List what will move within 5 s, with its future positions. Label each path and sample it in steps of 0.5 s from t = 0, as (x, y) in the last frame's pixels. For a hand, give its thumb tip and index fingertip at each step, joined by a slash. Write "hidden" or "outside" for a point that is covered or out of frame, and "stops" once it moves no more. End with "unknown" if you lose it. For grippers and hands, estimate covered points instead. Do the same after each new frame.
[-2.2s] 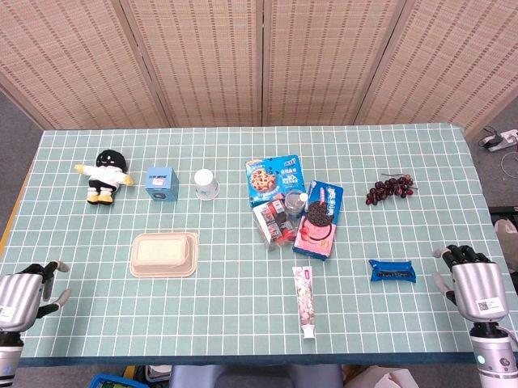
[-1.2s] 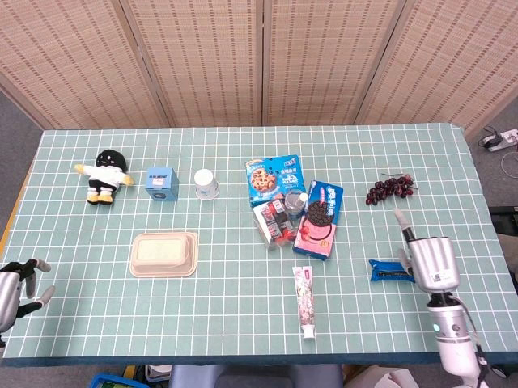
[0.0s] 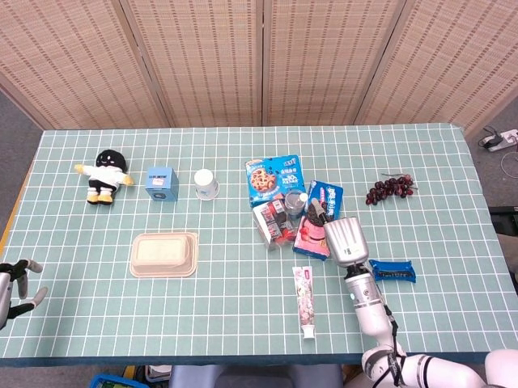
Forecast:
right robot hand: (330, 242)/(313, 200) (318, 241)/(301, 200) (311, 239)/(293, 197) (312, 232)/(295, 194) (311, 223)/(303, 188) (297, 213)/(296, 182) (289, 210)/(289, 187) (288, 208)/(287, 195) (289, 206)/(290, 203) stops

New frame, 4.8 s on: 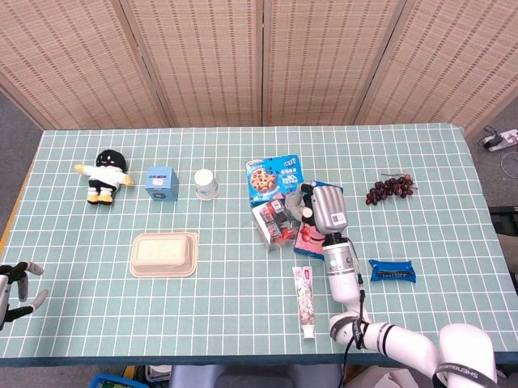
clear test tube with white cap: (299, 209) (296, 217) (290, 226) (287, 239) (283, 247) (282, 258) (286, 258) (282, 264) (295, 253) (287, 260) (295, 253)
right robot hand: (289, 202)/(292, 203) (287, 207)/(290, 206) (279, 219)/(286, 218) (274, 234)/(282, 234) (273, 240)/(281, 242) (270, 253)/(278, 253) (272, 252)/(280, 254) (270, 256)/(279, 257) (284, 249)/(291, 251) (275, 253)/(283, 255) (284, 250)/(291, 253)

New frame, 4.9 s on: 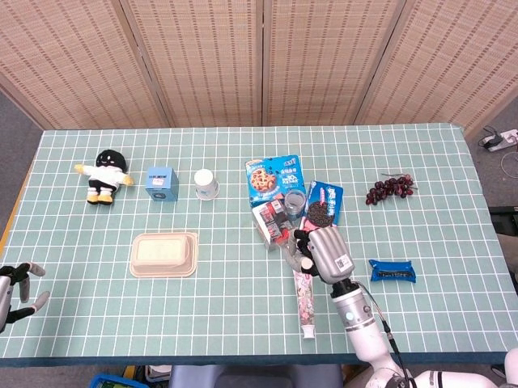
clear test tube with white cap: (296, 252) (291, 258) (295, 239) (305, 217) (317, 204) (324, 196) (320, 195) (318, 193) (316, 191) (313, 188) (308, 188)
right robot hand: (286, 249)/(292, 252) (278, 252)/(286, 255) (283, 232)/(291, 234) (295, 210)/(303, 212) (308, 195)/(315, 198) (314, 186)/(322, 190) (308, 185)/(315, 189) (305, 185)/(311, 187) (303, 183)/(309, 187) (301, 181)/(307, 184) (296, 182)/(302, 185)

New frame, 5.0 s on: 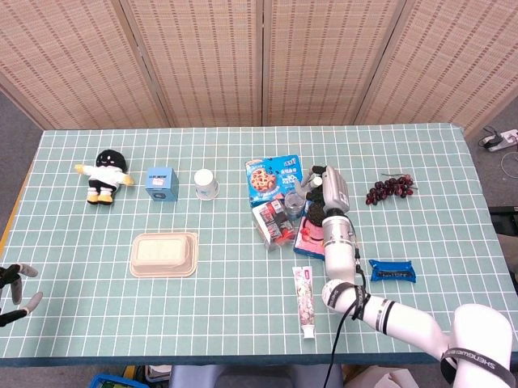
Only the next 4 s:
clear test tube with white cap: (308, 188) (300, 193) (297, 201) (296, 205) (299, 204) stops
left robot hand: (41, 293)/(36, 274) (42, 293)/(38, 274) (43, 294)/(38, 275) (43, 294)/(39, 275) (47, 295)/(43, 275) (51, 295)/(48, 275) (56, 294)/(54, 275) (60, 293)/(58, 274) (62, 293)/(59, 273)
right robot hand: (296, 182)/(302, 185) (290, 185)/(295, 188) (280, 193)/(292, 172) (280, 196)/(291, 162) (297, 206)/(305, 168) (324, 222)/(329, 181) (369, 247)/(373, 208) (416, 265)/(423, 233) (444, 273)/(452, 246)

